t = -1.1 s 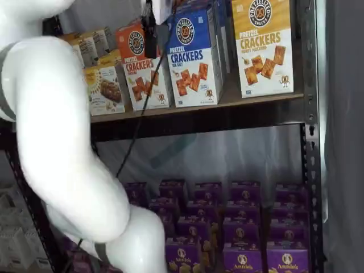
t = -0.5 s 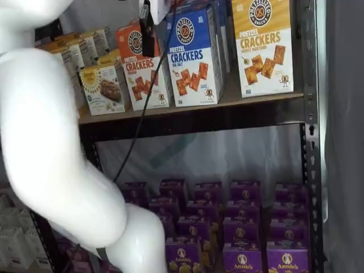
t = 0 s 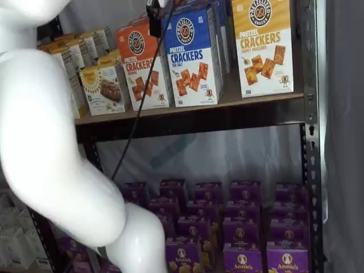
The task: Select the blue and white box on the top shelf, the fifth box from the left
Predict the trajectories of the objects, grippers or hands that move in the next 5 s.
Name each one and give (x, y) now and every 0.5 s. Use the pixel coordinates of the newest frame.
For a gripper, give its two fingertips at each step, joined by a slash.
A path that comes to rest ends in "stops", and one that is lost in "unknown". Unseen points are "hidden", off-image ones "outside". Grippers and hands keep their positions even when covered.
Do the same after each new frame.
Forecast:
blue and white pretzel crackers box: (193, 57) (193, 57) (193, 57) (193, 57) (193, 57) (192, 57) (191, 57) (190, 57) (190, 57) (189, 58) (183, 64)
black two-finger gripper: (155, 37)/(160, 37) (171, 21)/(173, 21) (179, 18)/(182, 18) (184, 24)/(186, 24) (187, 32)/(189, 31) (187, 38)/(190, 36) (186, 39)/(189, 37) (185, 40)/(188, 38) (185, 40)/(188, 38) (183, 39)/(186, 37) (177, 43)/(181, 41)

